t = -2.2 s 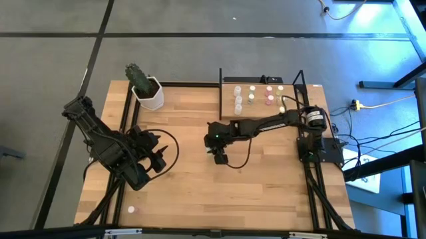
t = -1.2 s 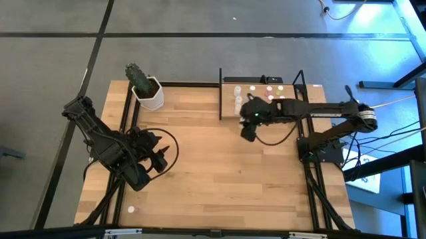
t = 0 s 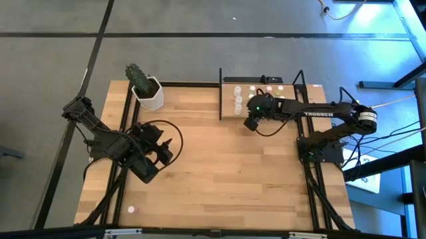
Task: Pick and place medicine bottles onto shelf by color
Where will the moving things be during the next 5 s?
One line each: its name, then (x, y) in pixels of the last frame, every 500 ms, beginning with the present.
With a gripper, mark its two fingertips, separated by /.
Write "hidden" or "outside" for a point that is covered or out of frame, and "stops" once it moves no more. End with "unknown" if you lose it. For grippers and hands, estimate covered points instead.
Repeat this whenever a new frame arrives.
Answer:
robot's left gripper: (164, 132)/(172, 139) (164, 132)/(172, 139) (164, 132)/(172, 139) (164, 132)/(172, 139) (164, 132)/(172, 139) (164, 132)/(172, 139) (160, 141)/(167, 150) (142, 180)/(148, 188) (133, 201)/(139, 210) (127, 206)/(133, 214) (128, 207)/(135, 215)
robot's right gripper: (249, 112)/(252, 108) (247, 112)/(250, 107) (247, 111)/(250, 107) (246, 112)/(250, 105) (246, 110)/(251, 103) (246, 107)/(251, 100) (247, 97)/(253, 89) (242, 115)/(244, 105) (240, 121)/(240, 110) stops

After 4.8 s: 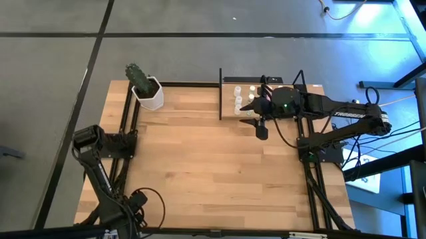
robot's left gripper: (127, 207)/(133, 215) (129, 207)/(135, 215) (130, 206)/(136, 215) (130, 208)/(134, 214) (134, 208)/(137, 212) (159, 187)/(161, 191) (186, 154)/(187, 158) (209, 140)/(209, 144) (211, 141)/(211, 145) stops
robot's right gripper: (240, 121)/(240, 110) (240, 121)/(240, 110) (240, 121)/(240, 110) (240, 121)/(240, 110) (240, 121)/(240, 110) (240, 121)/(240, 111) (249, 140)/(246, 131) stops

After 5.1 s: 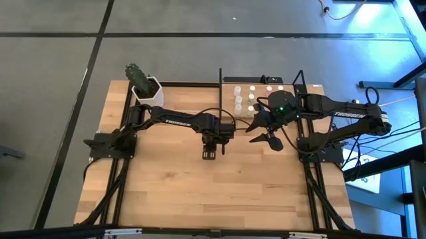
robot's left gripper: (211, 144)/(211, 149) (211, 142)/(211, 150) (206, 131)/(206, 140) (198, 116)/(201, 126) (186, 111)/(191, 121) stops
robot's right gripper: (250, 142)/(246, 133) (250, 142)/(246, 133) (250, 142)/(246, 133) (250, 142)/(246, 132) (248, 140)/(244, 131) (230, 140)/(228, 131) (217, 147)/(215, 138) (216, 147)/(214, 138) (215, 145)/(214, 138) (215, 146)/(214, 137) (213, 152)/(209, 141)

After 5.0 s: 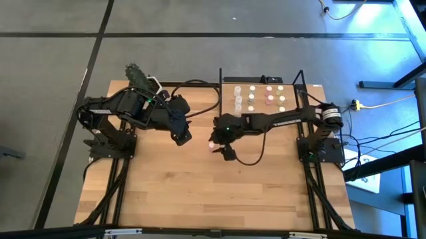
robot's left gripper: (185, 112)/(191, 122) (185, 112)/(191, 122) (185, 112)/(191, 122) (184, 118)/(191, 126) (182, 122)/(190, 129) (182, 122)/(190, 129) (180, 130)/(189, 135) (182, 154)/(192, 157) (202, 157)/(210, 155) (205, 153)/(212, 150) (204, 151)/(212, 148)
robot's right gripper: (213, 152)/(209, 141) (213, 153)/(209, 143) (212, 153)/(208, 142) (210, 152)/(209, 142) (206, 150)/(211, 144) (204, 145)/(209, 140) (214, 140)/(219, 133) (229, 135)/(233, 125) (233, 140)/(234, 129) stops

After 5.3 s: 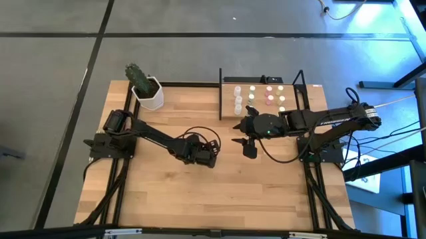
robot's left gripper: (204, 152)/(211, 149) (207, 154)/(214, 151) (204, 153)/(212, 150) (203, 150)/(210, 147) (204, 149)/(208, 147) (205, 148)/(208, 148) (209, 148)/(212, 150) (209, 146)/(211, 149) stops
robot's right gripper: (232, 140)/(234, 129) (232, 140)/(233, 129) (232, 140)/(233, 129) (232, 140)/(233, 129) (232, 140)/(233, 129) (232, 140)/(233, 129) (231, 140)/(233, 128) (231, 139)/(233, 128) (226, 149)/(224, 138) (214, 150)/(212, 138) (213, 146)/(211, 134)

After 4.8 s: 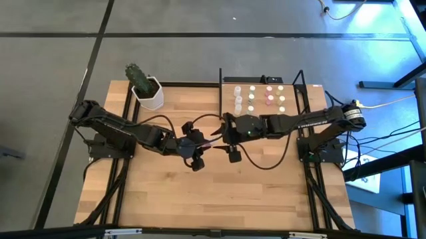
robot's left gripper: (209, 143)/(210, 147) (209, 143)/(210, 147) (209, 143)/(210, 147) (209, 143)/(210, 147) (209, 142)/(211, 148) (209, 141)/(211, 148) (209, 145)/(211, 153) (201, 145)/(202, 152) (197, 143)/(200, 150) (200, 141)/(203, 147) (202, 140)/(206, 147)
robot's right gripper: (213, 147)/(212, 135) (212, 148)/(209, 137) (210, 149)/(208, 140) (210, 147)/(209, 141) (210, 147)/(209, 141) (210, 148)/(209, 142) (210, 148)/(209, 142) (211, 148)/(210, 142) (230, 136)/(231, 130) (261, 121)/(265, 117) (266, 112)/(269, 108)

